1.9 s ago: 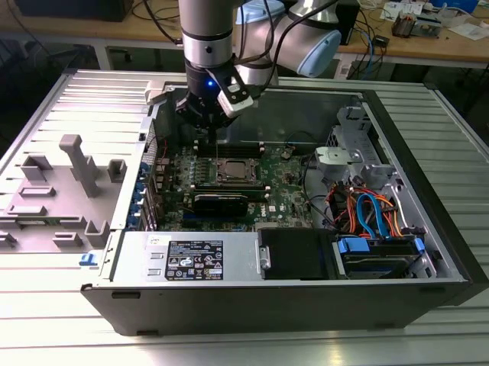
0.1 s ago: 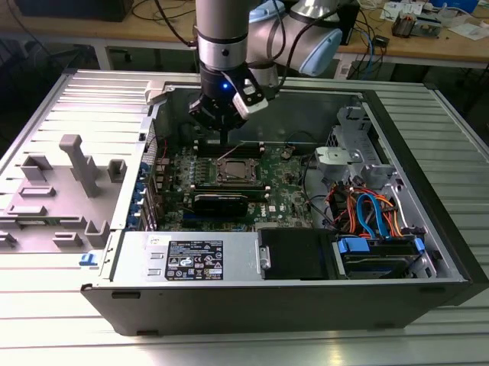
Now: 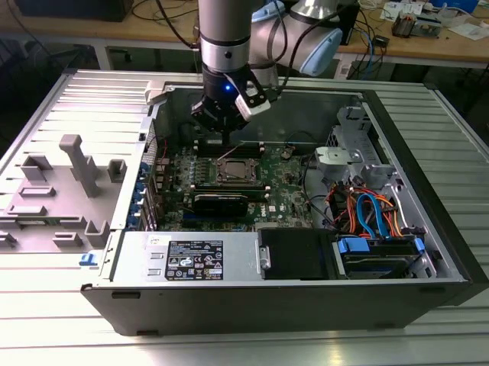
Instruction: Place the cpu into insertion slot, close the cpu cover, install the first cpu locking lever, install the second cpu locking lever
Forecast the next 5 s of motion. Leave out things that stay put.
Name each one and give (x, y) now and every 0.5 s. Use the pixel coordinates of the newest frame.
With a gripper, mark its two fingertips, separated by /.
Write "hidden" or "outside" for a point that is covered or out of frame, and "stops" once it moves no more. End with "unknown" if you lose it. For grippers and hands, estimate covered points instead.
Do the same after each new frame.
gripper: (225, 143)/(225, 143) (231, 145)/(231, 145) (232, 145)/(231, 145) (232, 145)/(232, 145) (232, 144)/(232, 144) (232, 144)/(232, 145) (234, 145)/(233, 145) (235, 146)/(235, 146) (236, 146)/(236, 146) stops

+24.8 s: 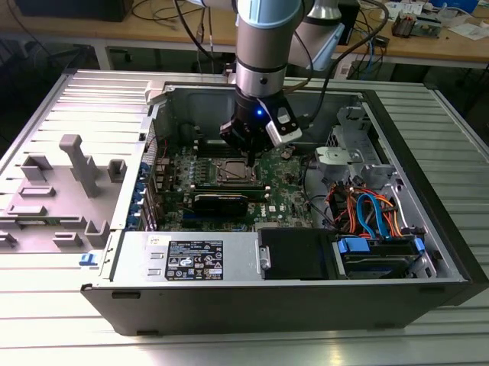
gripper: (250, 163)/(250, 163) (250, 167)/(250, 167) (251, 169)/(250, 169) (251, 169)/(250, 169) (251, 169)/(250, 169) (251, 169)/(250, 169) (251, 167)/(251, 167) (251, 170)/(251, 170) stops

